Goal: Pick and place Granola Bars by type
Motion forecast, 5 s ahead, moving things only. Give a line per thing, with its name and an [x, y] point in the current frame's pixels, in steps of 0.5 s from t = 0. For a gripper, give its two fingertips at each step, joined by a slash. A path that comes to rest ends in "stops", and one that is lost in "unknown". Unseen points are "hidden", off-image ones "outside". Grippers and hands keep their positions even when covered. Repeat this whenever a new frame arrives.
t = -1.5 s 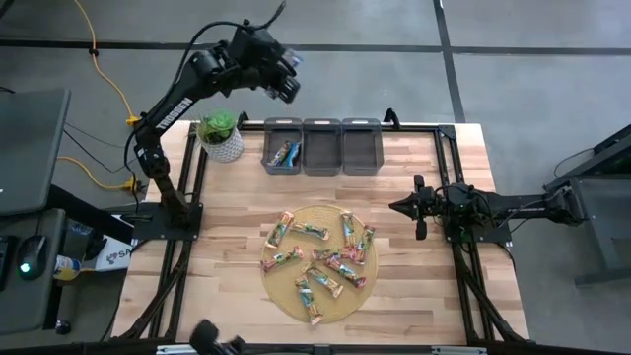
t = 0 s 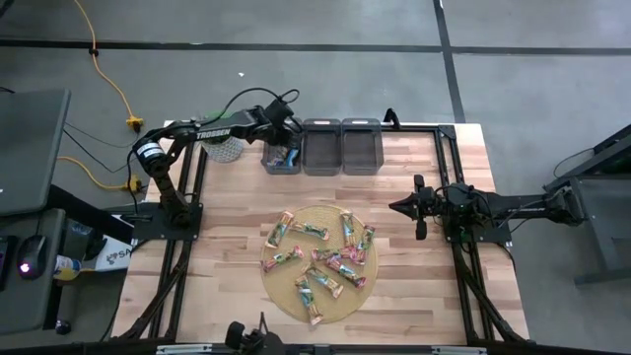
robot's left gripper: [283, 137]/[287, 138] [283, 135]/[293, 138] [302, 128]/[309, 133] [282, 131]/[288, 140] [261, 172]/[263, 182] [262, 196]/[266, 202] [271, 215]/[279, 219] [278, 226]/[289, 232] [273, 222]/[288, 229] stops

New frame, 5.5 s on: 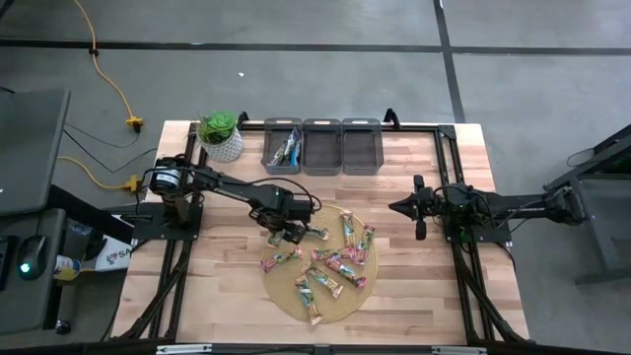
orange and green granola bar: [279, 230] [279, 230] [278, 230] [277, 229] [276, 229] [275, 229] [275, 230] [276, 231] [276, 231] [285, 222] [305, 199]
robot's left gripper: [273, 227]/[287, 235] [276, 229]/[285, 234] [275, 229]/[283, 234] [273, 227]/[281, 232] [273, 226]/[280, 232] [271, 225]/[283, 234] [271, 226]/[283, 233] [273, 228]/[281, 234] [274, 229]/[280, 233] [275, 224]/[280, 226] [306, 205]/[310, 209]

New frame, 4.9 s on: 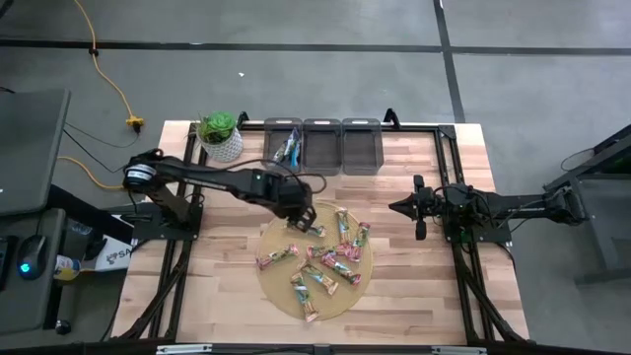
orange and green granola bar: [297, 210] [327, 155] [313, 106] [315, 138] [318, 149] stops
robot's left gripper: [296, 211]/[300, 214] [329, 154]/[333, 158] [313, 112]/[318, 113] [315, 139]/[320, 140] [314, 143]/[318, 144] [319, 146]/[329, 149] [317, 167]/[321, 177] [312, 192]/[314, 205] [309, 216]/[311, 229] [306, 214]/[305, 226] [305, 217]/[301, 229]

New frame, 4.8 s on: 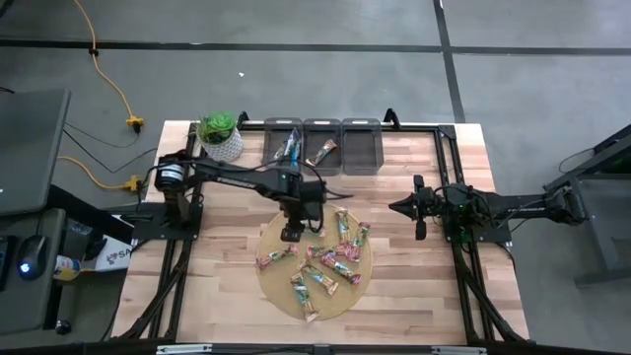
orange and green granola bar: [306, 228] [306, 228] [306, 228] [306, 227] [308, 225] [320, 217] [340, 201] [351, 171] [336, 128] [322, 84] [322, 106]
robot's left gripper: [305, 219]/[302, 230] [307, 215]/[302, 227] [306, 221]/[302, 232] [308, 219]/[304, 230] [306, 220]/[305, 224] [315, 211]/[315, 215] [342, 199]/[342, 203] [354, 170]/[355, 175] [332, 130]/[333, 135] [320, 85]/[323, 89] [318, 105]/[322, 107]

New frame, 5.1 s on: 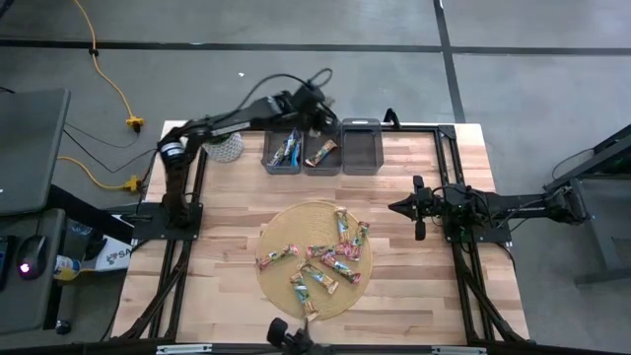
orange and green granola bar: [322, 114] [323, 139] [324, 149] [324, 154] stops
robot's left gripper: [318, 115]/[322, 116] [319, 143]/[323, 145] [317, 151]/[323, 153] [323, 153]/[331, 158] [328, 144]/[333, 149] [307, 151]/[312, 160] [297, 197]/[305, 203] [292, 245]/[301, 249] [286, 288]/[294, 292] [305, 295]/[313, 297] [304, 290]/[313, 291]

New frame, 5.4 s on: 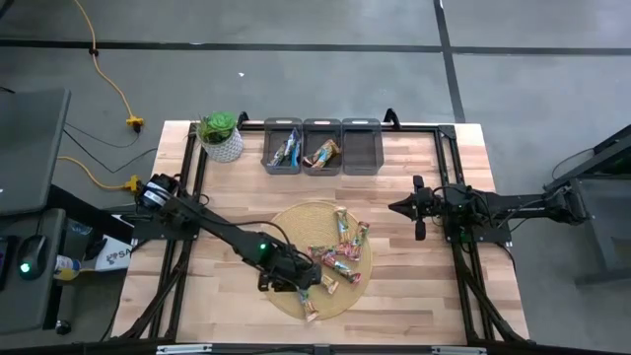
orange and green granola bar: [304, 297] [304, 297] [304, 297] [304, 297] [304, 297] [305, 298] [308, 301] [311, 299] [314, 296] [324, 288] [335, 277]
robot's left gripper: [298, 289]/[308, 287] [301, 279]/[316, 276] [293, 291]/[310, 284] [291, 291]/[308, 284] [289, 289]/[306, 282] [295, 293]/[312, 285] [299, 296]/[315, 289] [303, 295]/[311, 292] [306, 290]/[313, 287] [317, 282]/[324, 281] [340, 250]/[347, 252]

